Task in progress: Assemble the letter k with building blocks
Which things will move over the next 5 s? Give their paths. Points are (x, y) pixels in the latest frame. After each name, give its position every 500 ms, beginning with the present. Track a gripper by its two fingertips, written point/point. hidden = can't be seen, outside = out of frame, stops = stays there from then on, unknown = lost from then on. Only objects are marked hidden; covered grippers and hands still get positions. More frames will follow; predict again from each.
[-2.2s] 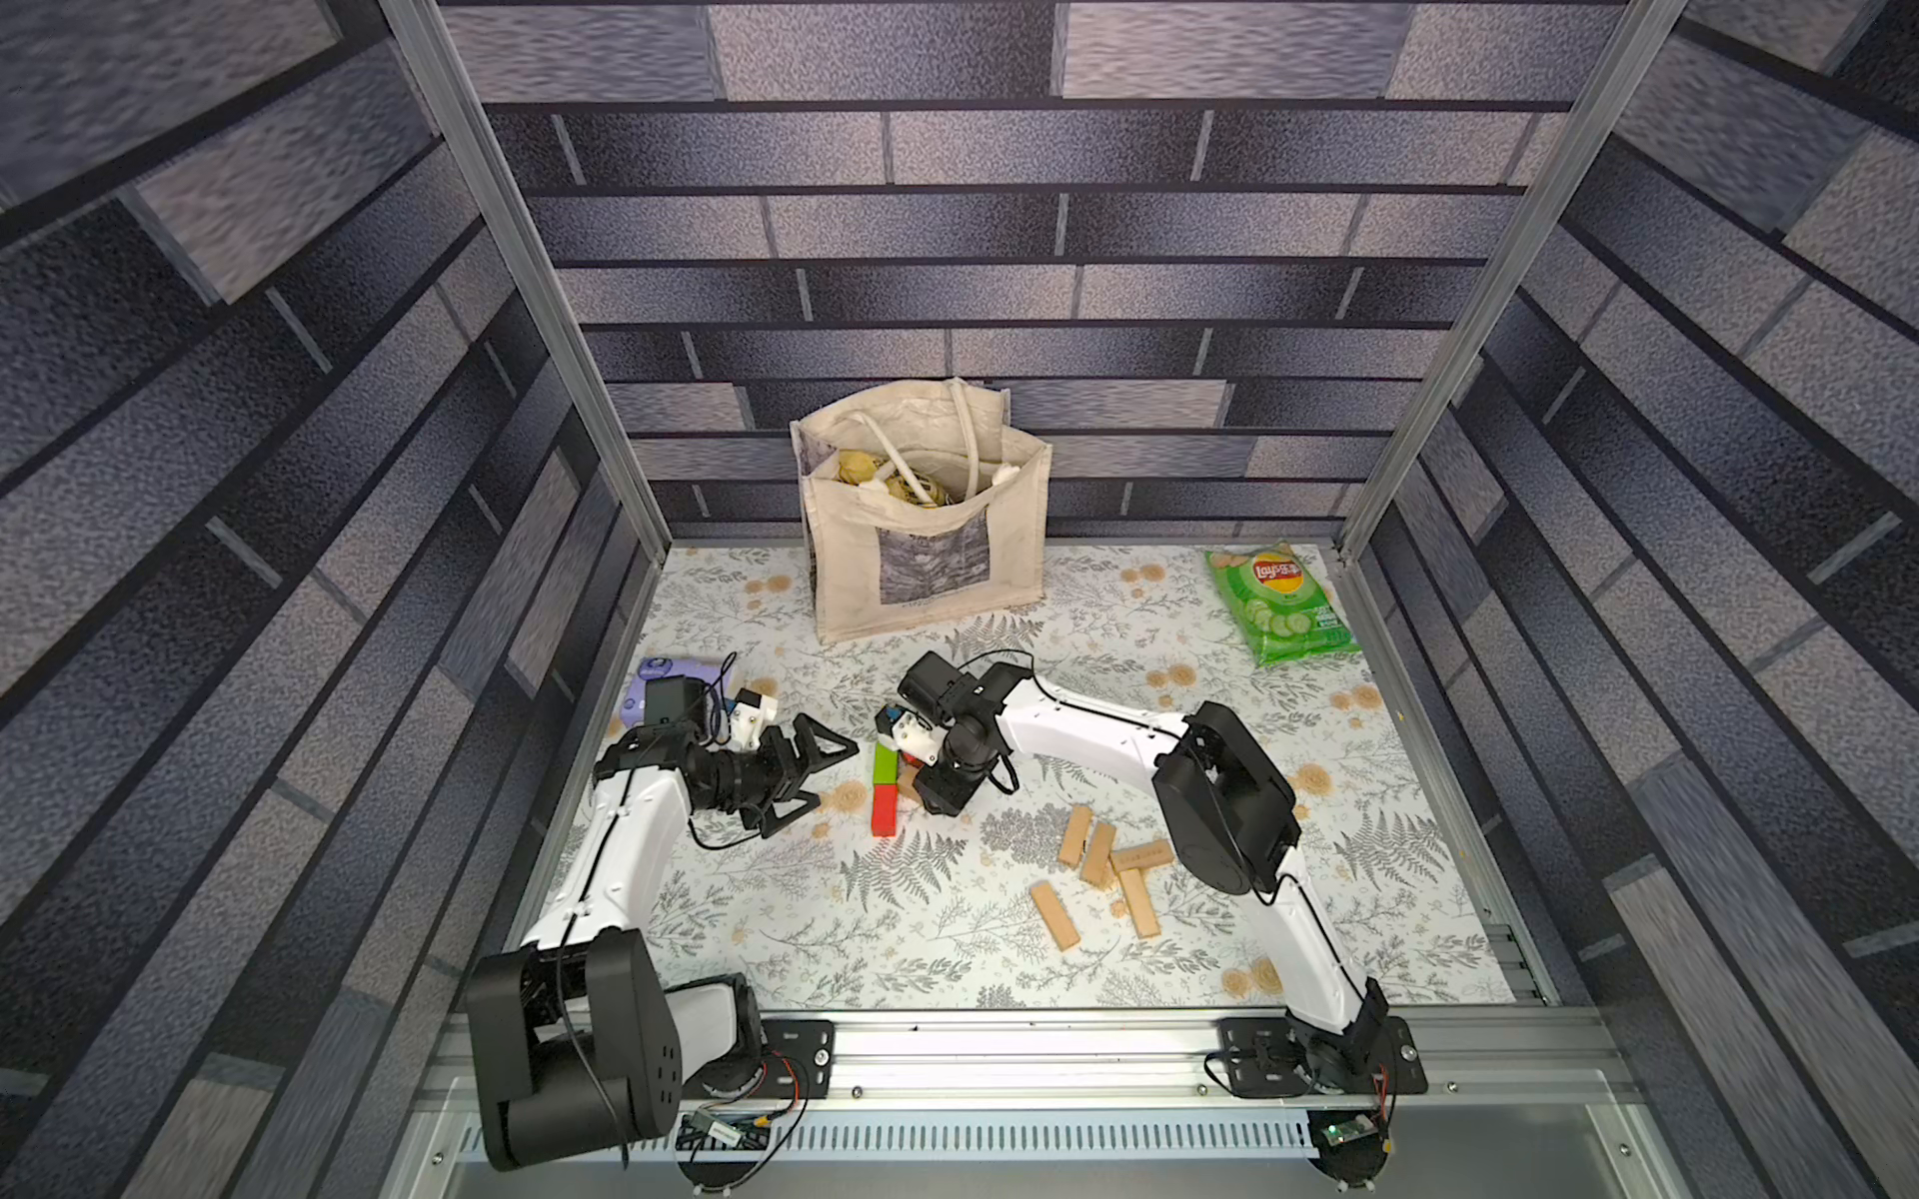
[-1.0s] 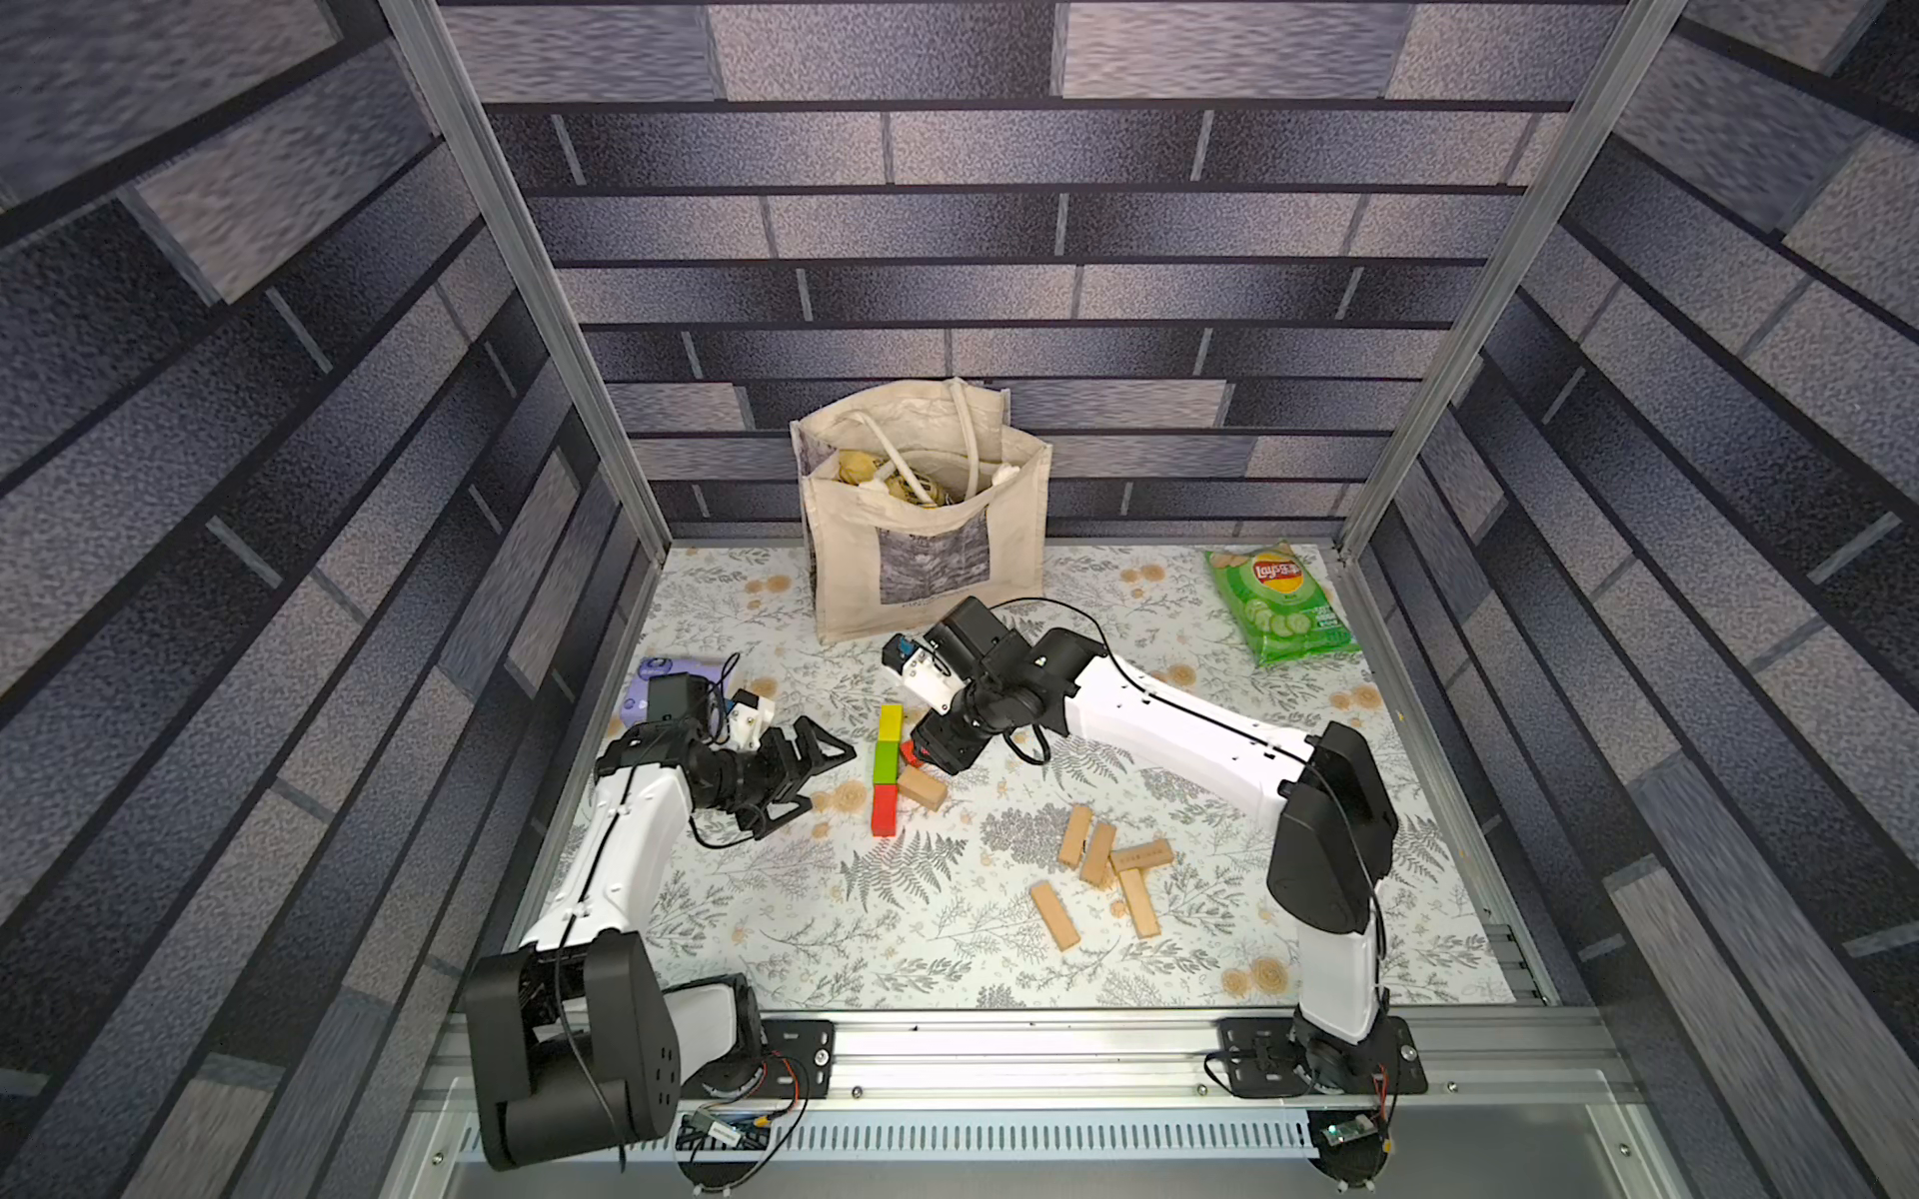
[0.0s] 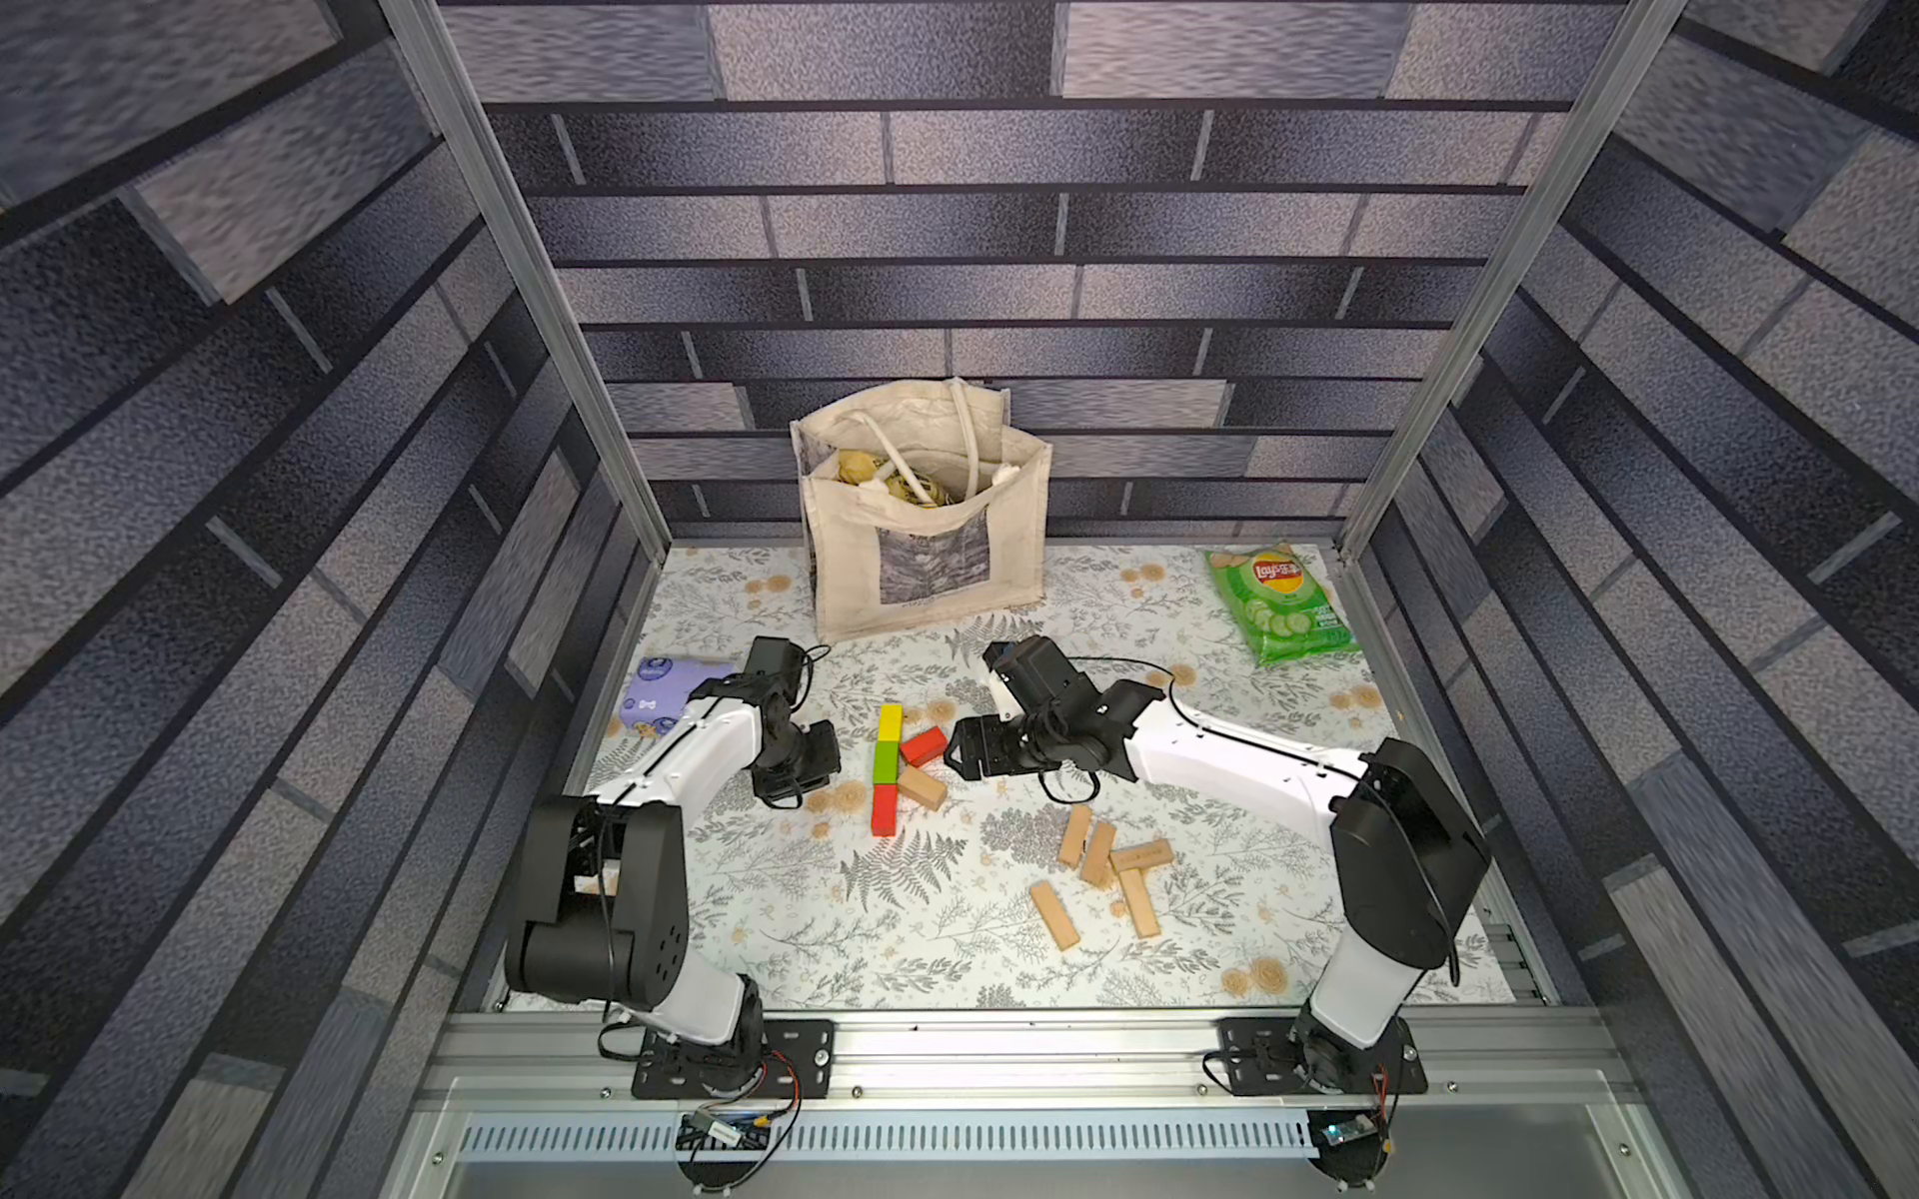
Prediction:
robot's left gripper: (823, 782)/(828, 780) (851, 761)/(852, 761) (865, 769)/(867, 769) (869, 777)/(872, 777) (869, 776)/(873, 776) (869, 776)/(875, 775) (863, 777)/(871, 776) (847, 763)/(859, 761) (849, 807)/(870, 803) (857, 853)/(871, 851) (864, 851)/(876, 849)
robot's right gripper: (944, 759)/(996, 753) (918, 761)/(976, 765) (923, 770)/(981, 775) (923, 772)/(981, 778) (923, 772)/(981, 778) (922, 772)/(981, 778) (922, 773)/(980, 778) (918, 778)/(974, 785) (928, 785)/(986, 790) (944, 819)/(1005, 822) (945, 817)/(1006, 821)

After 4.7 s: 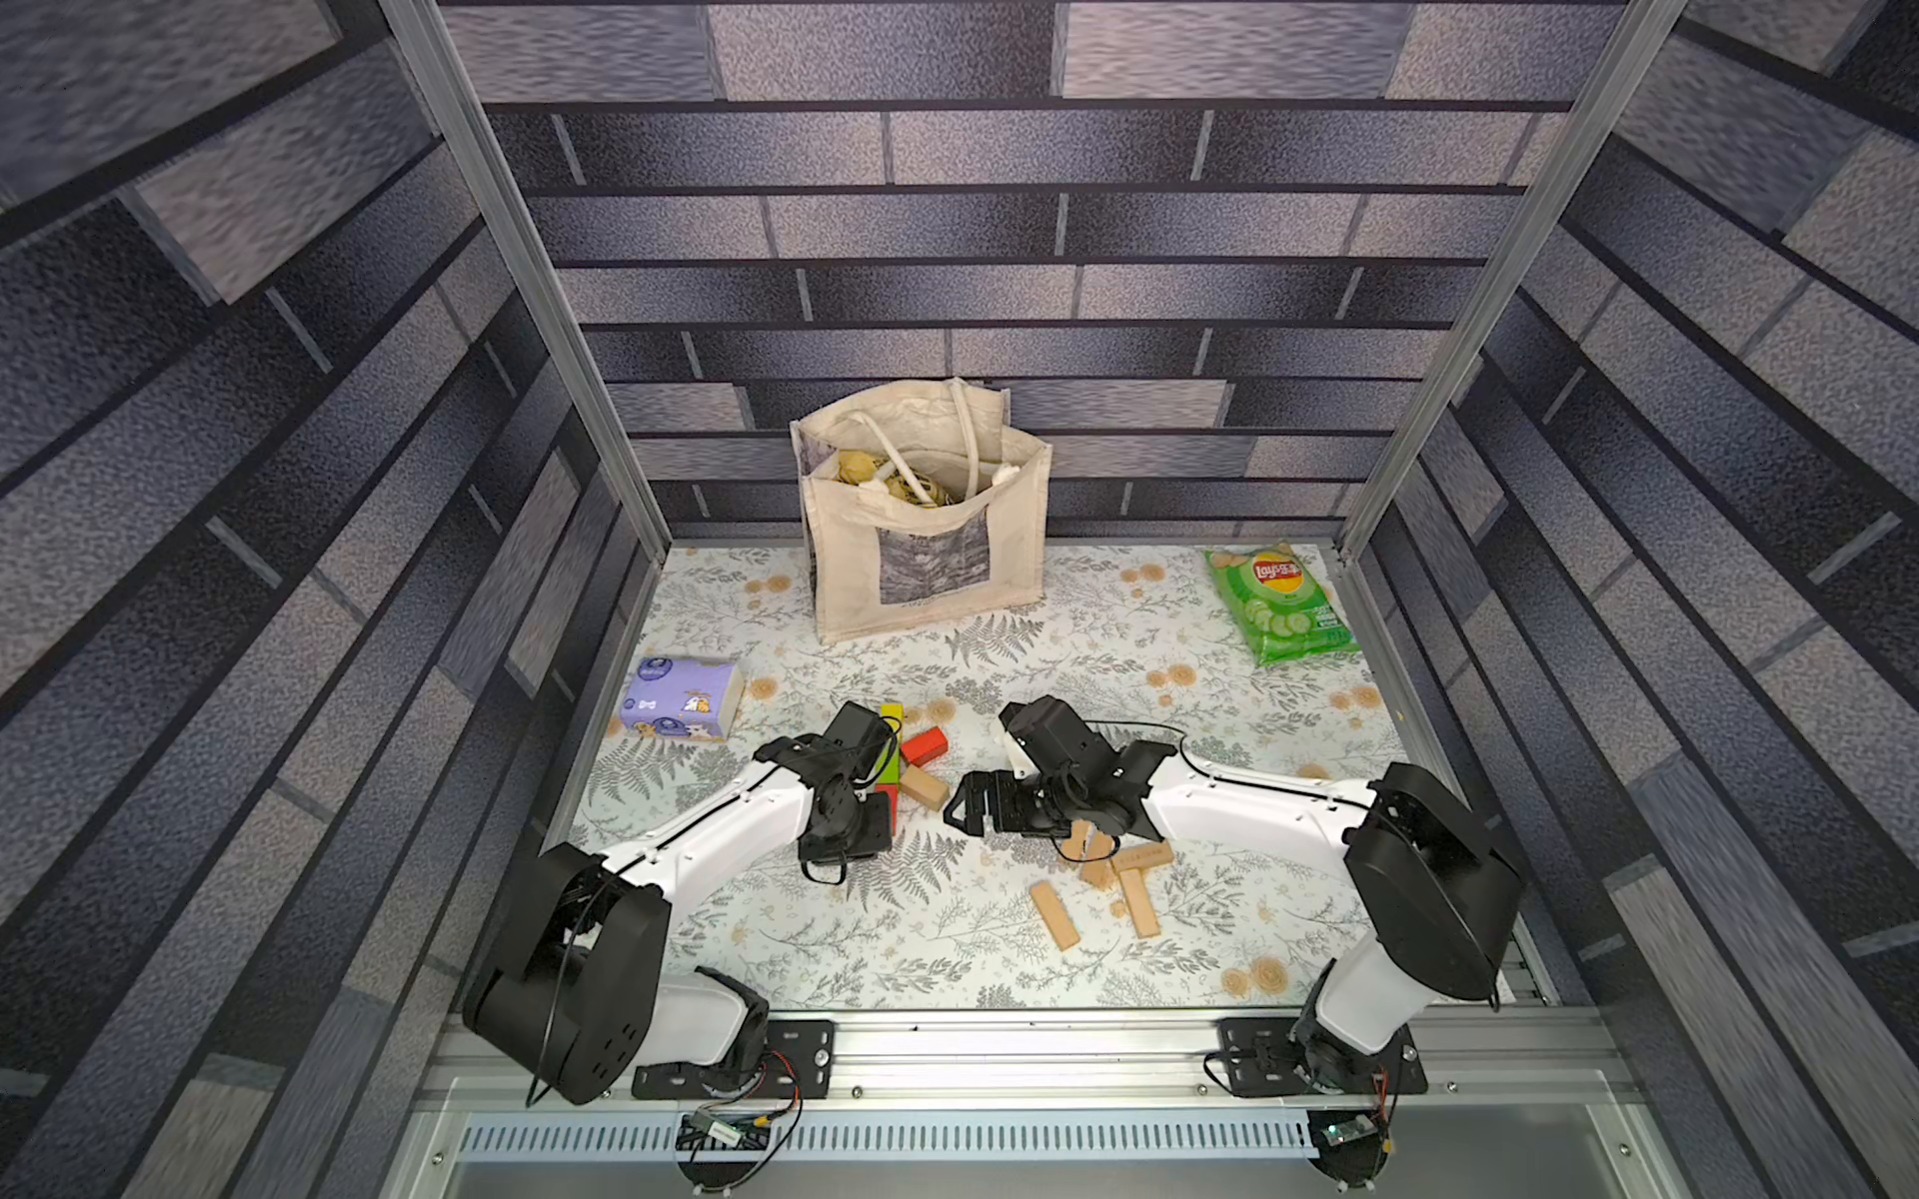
robot's left gripper: (860, 852)/(873, 850) (865, 849)/(877, 847) (868, 844)/(880, 842) (868, 845)/(885, 842) (871, 790)/(940, 788) (912, 804)/(975, 803) (914, 799)/(976, 795) (898, 789)/(957, 780) stops
robot's right gripper: (945, 817)/(1006, 821) (945, 817)/(1006, 821) (945, 817)/(1006, 821) (945, 816)/(1006, 819) (979, 776)/(1048, 761) (1063, 828)/(1124, 825) (1050, 826)/(1090, 828) (1052, 828)/(1085, 832) (1055, 834)/(1086, 838) (1060, 838)/(1087, 841) (1052, 826)/(1071, 827)

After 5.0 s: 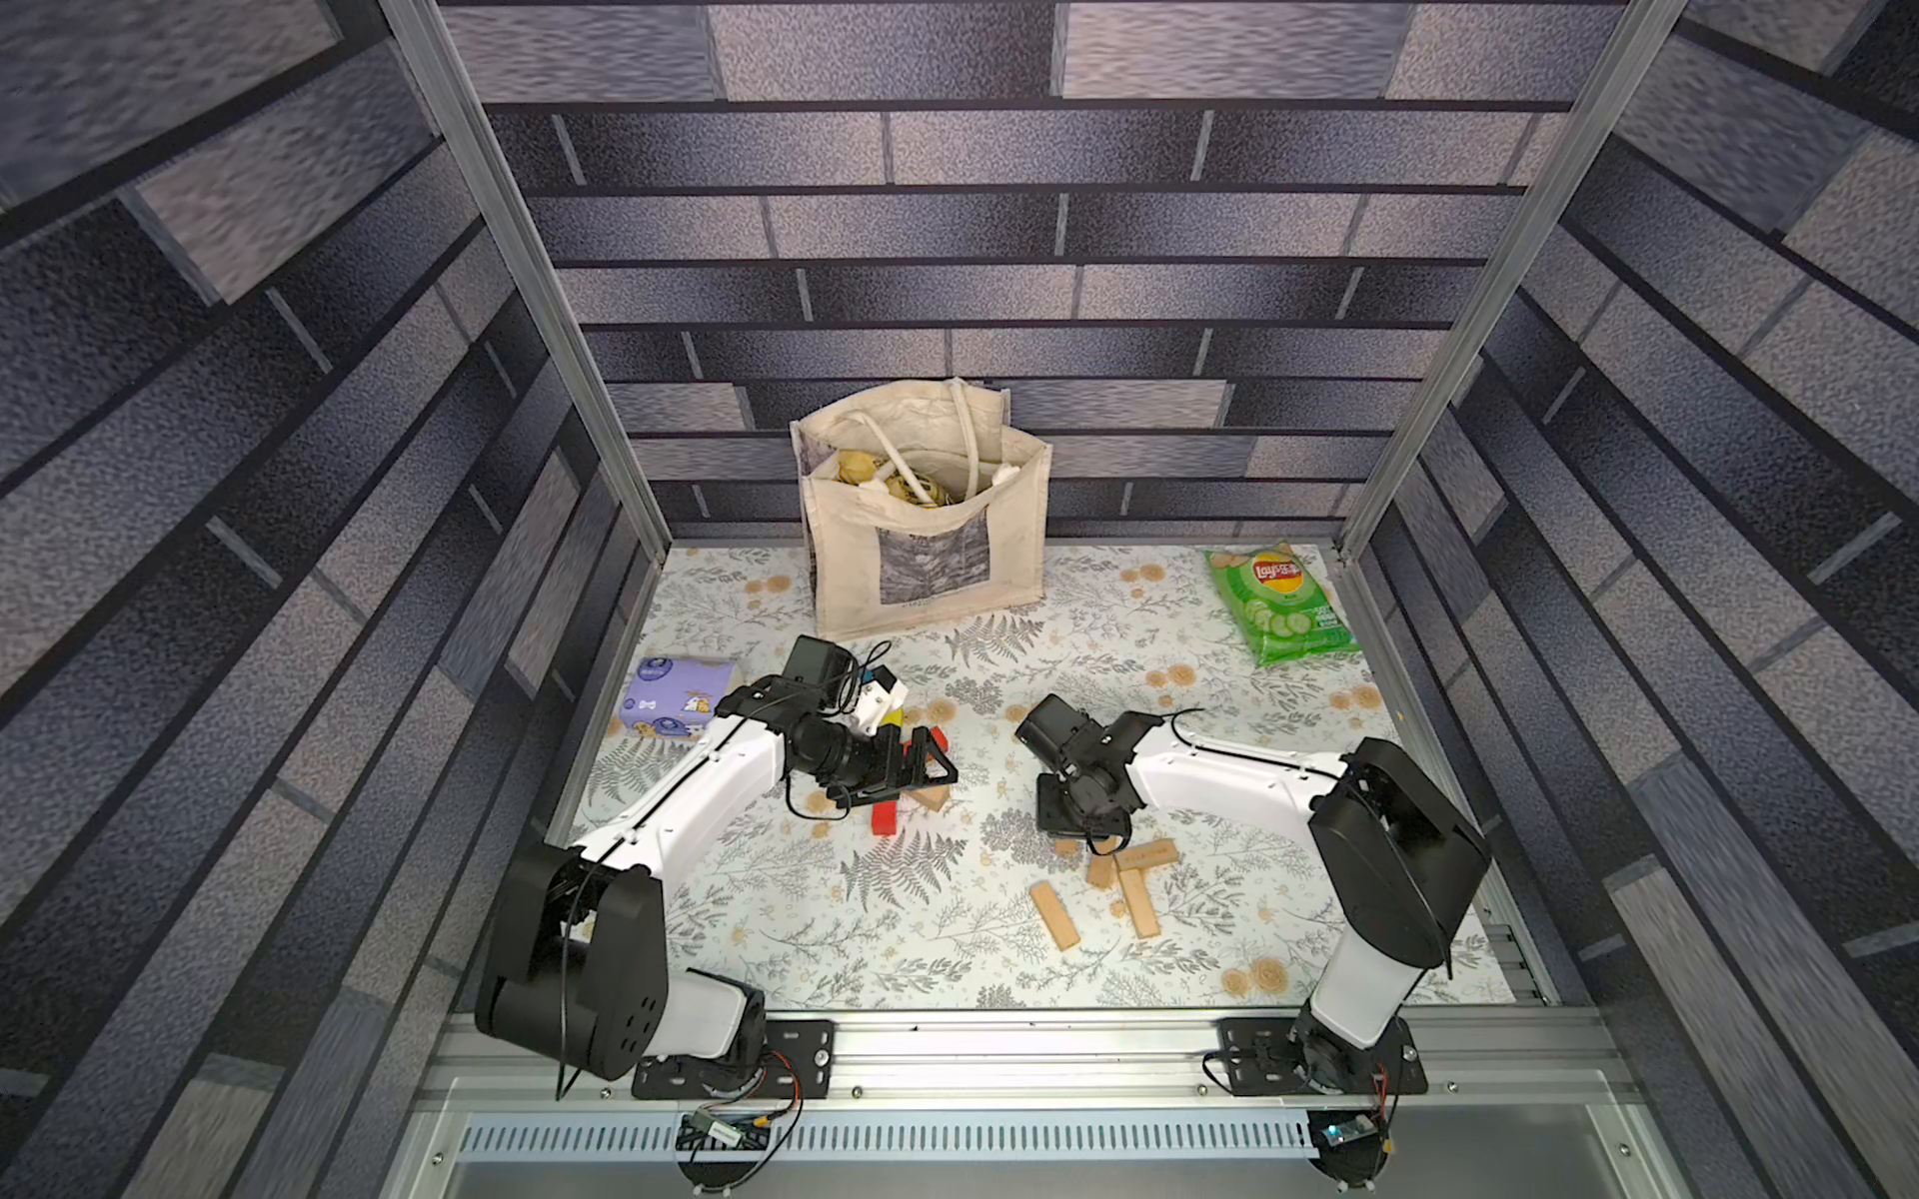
plain wooden block: (1064, 830) (1036, 764) (1027, 725) stops
robot's left gripper: (899, 793)/(954, 777) (878, 748)/(930, 732) (863, 743)/(914, 726) stops
robot's right gripper: (1052, 826)/(1071, 827) (1028, 745)/(1046, 746) (1015, 724)/(1032, 724) (1019, 727)/(1037, 728) (1019, 722)/(1036, 722) (1020, 720)/(1037, 720) (1016, 721)/(1041, 723) (1019, 721)/(1039, 722) (1019, 721)/(1039, 722) (1017, 720)/(1043, 721) (1030, 710)/(1065, 711)

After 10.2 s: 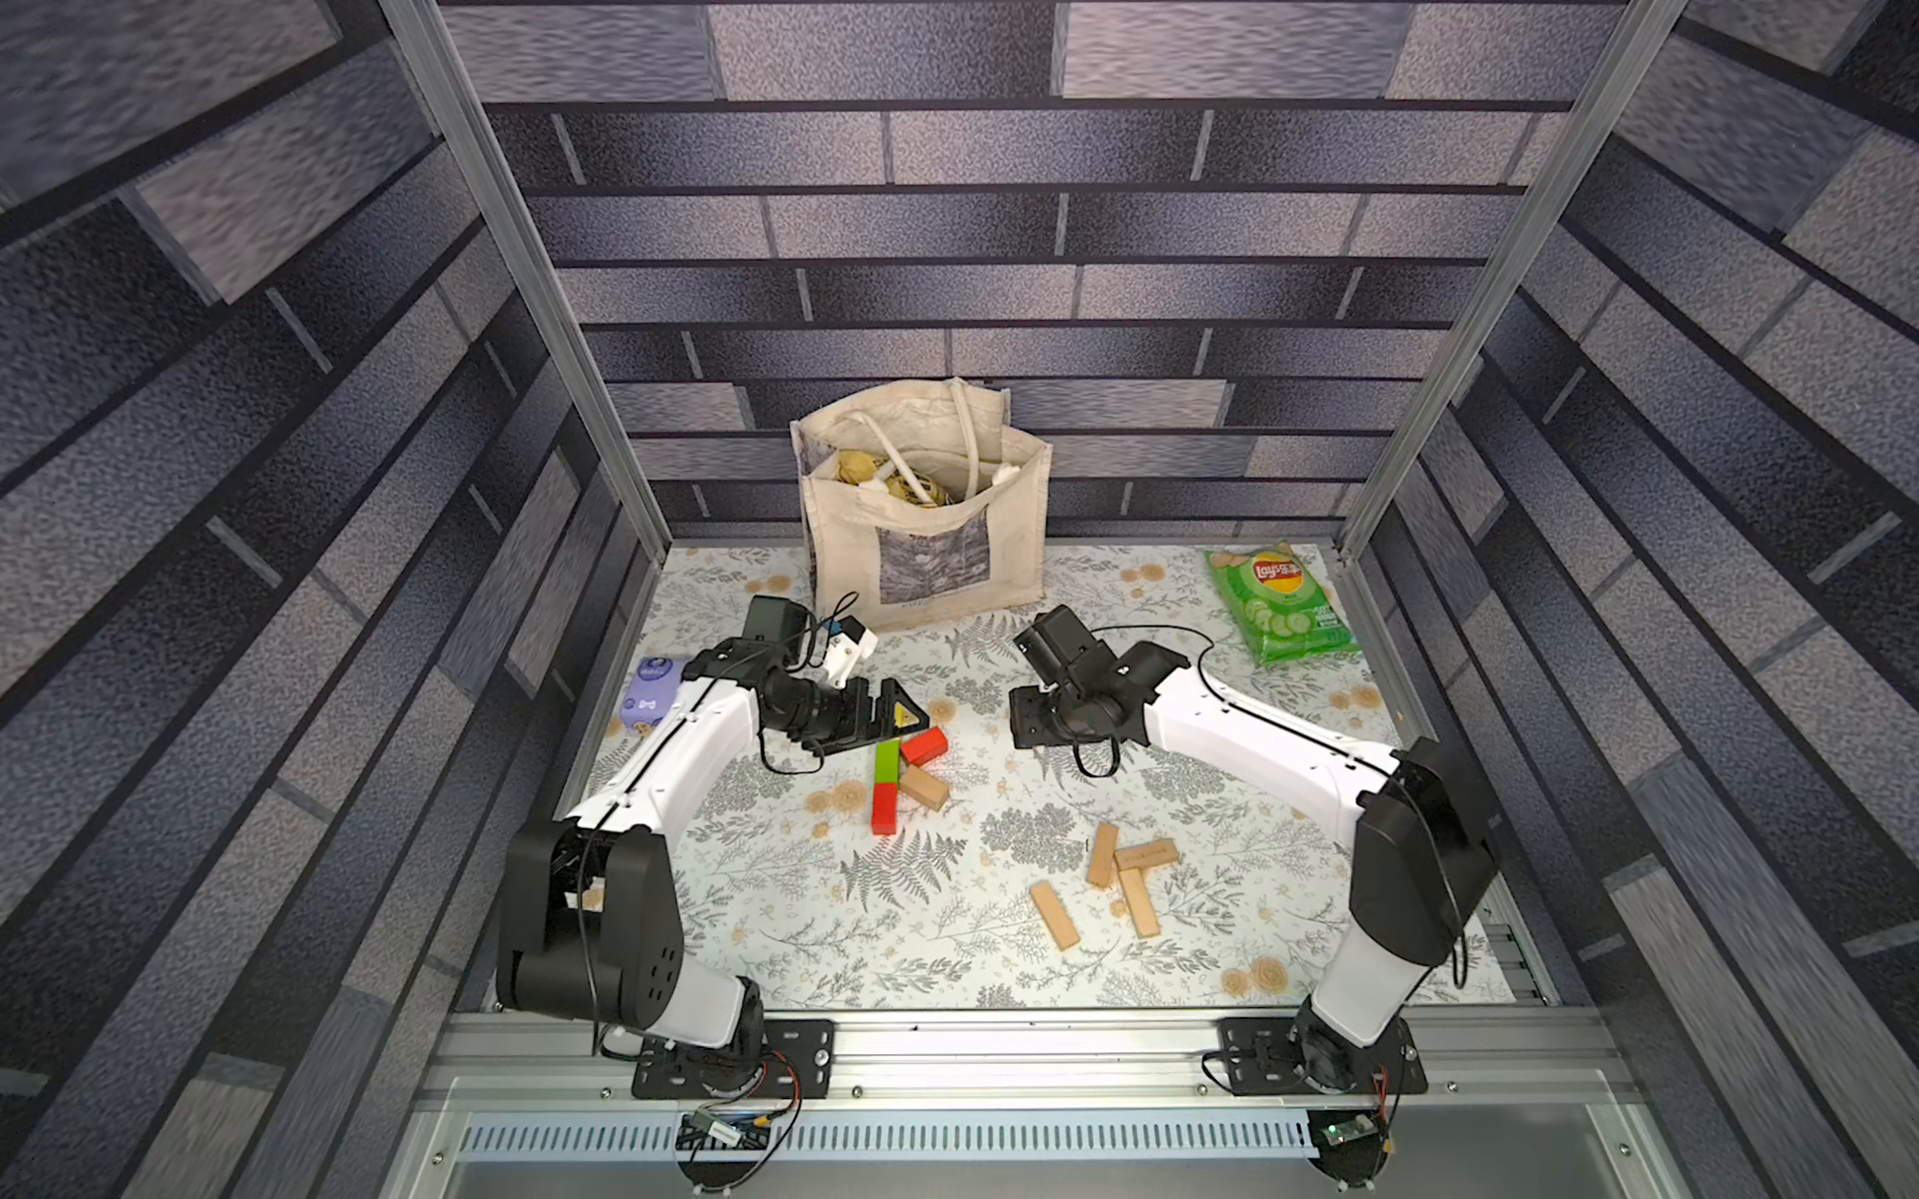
plain wooden block: (1052, 914) (1052, 914) (1052, 914) (1052, 914) (1052, 914) (1049, 909) (1018, 875) (1003, 833) (1021, 809) (1031, 805) (1030, 796)
robot's left gripper: (878, 738)/(928, 725) (891, 787)/(944, 780) (908, 802)/(948, 796) (903, 793)/(940, 783) (901, 790)/(939, 782) (900, 790)/(939, 782) (887, 786)/(932, 782) (893, 736)/(935, 728) (877, 718)/(919, 701) stops
robot's right gripper: (1010, 727)/(1053, 723) (1077, 854)/(1113, 848) (1072, 905)/(1104, 893) (1047, 918)/(1076, 902) (1041, 934)/(1069, 916) (1044, 922)/(1060, 911) (994, 865)/(1012, 858) (977, 814)/(996, 811) (1015, 801)/(1034, 799) stops

